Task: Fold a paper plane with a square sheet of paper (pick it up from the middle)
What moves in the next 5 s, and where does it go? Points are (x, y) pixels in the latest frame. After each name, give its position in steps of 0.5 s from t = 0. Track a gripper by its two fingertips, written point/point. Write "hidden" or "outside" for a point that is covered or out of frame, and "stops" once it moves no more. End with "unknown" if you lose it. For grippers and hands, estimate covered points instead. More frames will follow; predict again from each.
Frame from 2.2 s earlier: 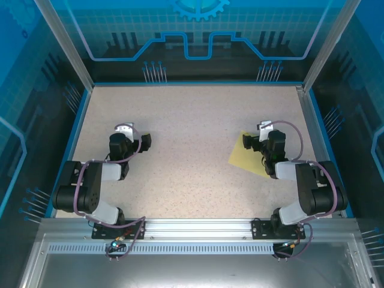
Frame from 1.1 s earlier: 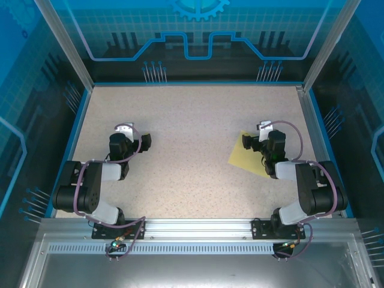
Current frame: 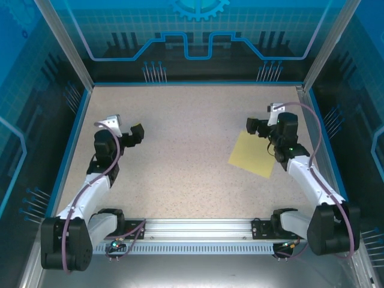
yellow square paper sheet: (254, 154) (254, 154) (251, 153) (248, 151) (232, 147) (226, 148) (224, 147) (218, 147) (207, 151) (202, 155) (202, 155)
robot's left gripper: (118, 128)/(138, 124) (124, 138)/(140, 129) (136, 139)/(150, 132) (136, 139)/(149, 132) (133, 137)/(148, 129) (131, 136)/(145, 128) (129, 139)/(143, 131) (130, 148)/(146, 139) (143, 151)/(157, 142) (157, 155)/(170, 148) (156, 154)/(169, 148)
robot's right gripper: (251, 119)/(272, 119) (241, 148)/(258, 153) (230, 143)/(246, 148) (221, 147)/(238, 150) (205, 152)/(221, 150) (202, 158)/(218, 154) (210, 156)/(227, 153) (204, 156)/(221, 152) (189, 161)/(206, 159) (201, 152)/(217, 152) (199, 155)/(213, 155)

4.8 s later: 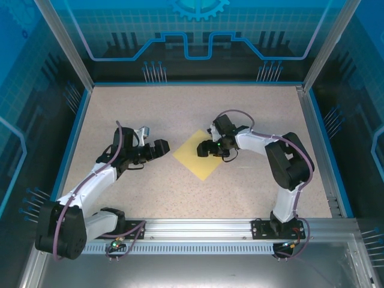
yellow square paper sheet: (202, 155) (203, 155) (205, 166) stops
robot's left gripper: (156, 153)/(169, 147) (156, 154)/(169, 148) (156, 156)/(170, 149) (151, 156)/(165, 149) (149, 157)/(164, 150) (149, 155)/(164, 149) (145, 149)/(160, 143) (144, 152)/(159, 146) (145, 154)/(160, 148) stops
robot's right gripper: (200, 155)/(213, 155) (203, 156)/(215, 158) (197, 174)/(213, 177) (189, 167)/(205, 162) (198, 171)/(214, 165) (199, 172)/(216, 164) (197, 156)/(218, 150) (194, 166)/(214, 162) (193, 172)/(213, 167) (193, 172)/(213, 168) (192, 169)/(212, 165)

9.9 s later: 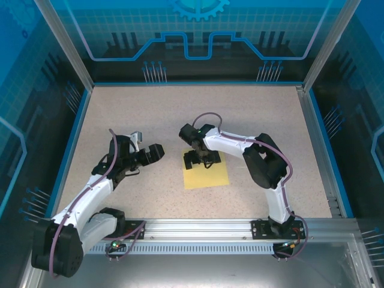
yellow square paper sheet: (205, 167) (205, 167) (205, 167) (205, 167) (205, 167) (205, 167) (204, 167) (204, 167) (204, 167) (205, 166) (196, 159)
robot's right gripper: (192, 167)/(212, 163) (192, 169)/(212, 165) (193, 169)/(210, 166) (193, 168)/(212, 165) (193, 173)/(213, 169) (194, 172)/(210, 169) (192, 171)/(211, 167) (190, 167)/(210, 163) (192, 166)/(208, 164) (198, 164)/(204, 163) (193, 161)/(199, 160)

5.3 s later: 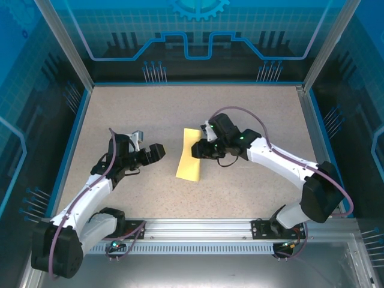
yellow square paper sheet: (191, 155) (203, 165) stops
robot's left gripper: (149, 155)/(164, 150) (165, 153)/(180, 149) (174, 150)/(188, 144) (178, 146)/(191, 140) (180, 151)/(193, 146) (186, 156)/(197, 153) (189, 160)/(199, 158) (192, 165)/(201, 161) (191, 170)/(198, 166) (193, 171)/(200, 167) (200, 166)/(202, 165)
robot's right gripper: (193, 154)/(199, 155) (205, 163)/(211, 165) (206, 166)/(213, 168) (205, 166)/(213, 168) (205, 166)/(214, 168) (205, 166)/(214, 168) (203, 165)/(214, 168) (203, 163)/(214, 167) stops

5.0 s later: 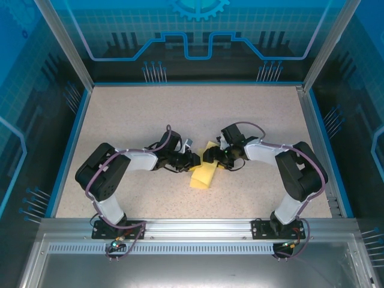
robot's left gripper: (200, 166)/(202, 165) (199, 165)/(199, 165) (192, 165)/(192, 165) (193, 165)/(193, 165) (190, 168)/(195, 166) (181, 164)/(188, 162) (180, 164)/(187, 162) (182, 163)/(188, 161) (185, 162)/(190, 160) (194, 160)/(194, 160) (198, 165)/(198, 165)

